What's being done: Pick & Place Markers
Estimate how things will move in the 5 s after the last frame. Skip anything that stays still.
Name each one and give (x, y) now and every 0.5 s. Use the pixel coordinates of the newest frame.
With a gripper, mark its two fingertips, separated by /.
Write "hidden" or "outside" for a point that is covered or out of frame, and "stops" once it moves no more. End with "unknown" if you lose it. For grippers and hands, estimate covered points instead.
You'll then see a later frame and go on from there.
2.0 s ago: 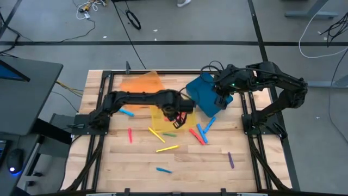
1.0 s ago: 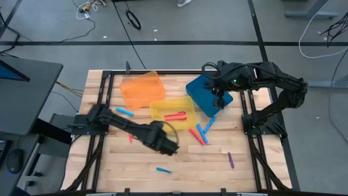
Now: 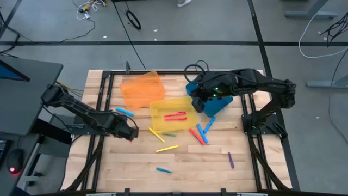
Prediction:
pink marker: (130, 135) (130, 135) (131, 135) (131, 136) (131, 135) (131, 127) (134, 108) (138, 89) (139, 80) (142, 81) hidden
robot's left gripper: (125, 135)/(129, 135) (128, 133)/(135, 133) (129, 135)/(134, 135) (131, 135)/(133, 135) (134, 136)/(136, 136) (128, 122)/(130, 123) (134, 107)/(136, 108) (138, 84)/(140, 85) (139, 76)/(141, 77) (145, 84)/(146, 85) (146, 90)/(146, 92)

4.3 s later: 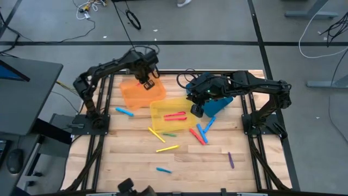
pink marker: (142, 81) hidden hidden hidden (144, 95) stops
robot's left gripper: (143, 80)/(144, 81) (149, 87)/(149, 88) (145, 93)/(146, 94) (143, 92)/(145, 96) (142, 84)/(144, 90) (140, 81)/(145, 86) (134, 92)/(140, 95) (122, 103)/(129, 106) (123, 108)/(128, 112) (123, 114)/(125, 120) (125, 114)/(129, 119)

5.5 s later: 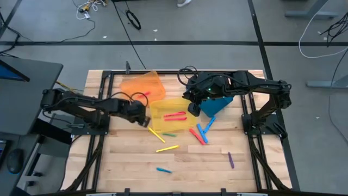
yellow marker: (167, 149) (167, 149) (167, 149) (167, 149) (167, 149) hidden hidden hidden hidden hidden (174, 124)
robot's left gripper: (141, 120)/(146, 122) (154, 130)/(156, 135) (155, 135)/(156, 141) (157, 139)/(158, 145) (162, 144)/(163, 149) (163, 145)/(164, 151) (165, 147)/(166, 150) (165, 149)/(165, 150) (166, 141)/(167, 142) (177, 129)/(178, 130) (182, 120)/(183, 122)
robot's right gripper: (183, 97)/(184, 95) (184, 97)/(184, 95) (190, 101)/(191, 99) (196, 106)/(197, 104) (197, 108)/(199, 106) (197, 108)/(199, 106) (197, 108)/(198, 106) (197, 108)/(198, 106) (199, 108)/(200, 106) (203, 108)/(204, 106) (206, 105)/(207, 103)

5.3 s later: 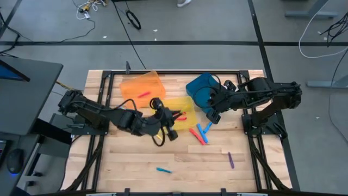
yellow marker: (176, 114) (182, 87) (176, 85) hidden hidden (175, 115) stops
robot's left gripper: (181, 111)/(182, 112) (180, 88)/(181, 90) (173, 88)/(174, 89) (166, 102)/(166, 103) (171, 108)/(171, 109) (173, 113)/(173, 114) (172, 114)/(172, 116) (169, 114)/(169, 118) (167, 102)/(168, 105) (149, 101)/(151, 103) (145, 107)/(147, 109)

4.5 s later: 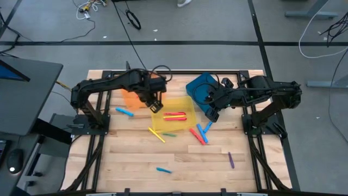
robot's left gripper: (149, 101)/(151, 103) (145, 107)/(147, 109) (145, 117)/(147, 119) (146, 125)/(149, 125) (155, 140)/(162, 138) (158, 145)/(165, 143) (160, 143)/(166, 140) (159, 139)/(165, 136) (157, 142)/(163, 140) (157, 142)/(163, 141) (157, 143)/(161, 142)

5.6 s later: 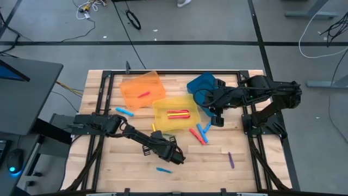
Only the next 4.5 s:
yellow marker: (157, 133) (150, 127) (153, 103) (166, 93) (176, 92) (177, 98) (176, 104) stops
robot's left gripper: (156, 145)/(157, 145) (150, 137)/(151, 137) (151, 114)/(152, 114) (163, 103)/(164, 103) (164, 95)/(164, 96) (168, 102)/(168, 103) (165, 106)/(165, 107) (168, 107)/(168, 108) (168, 107)/(168, 108) (165, 107)/(166, 110)

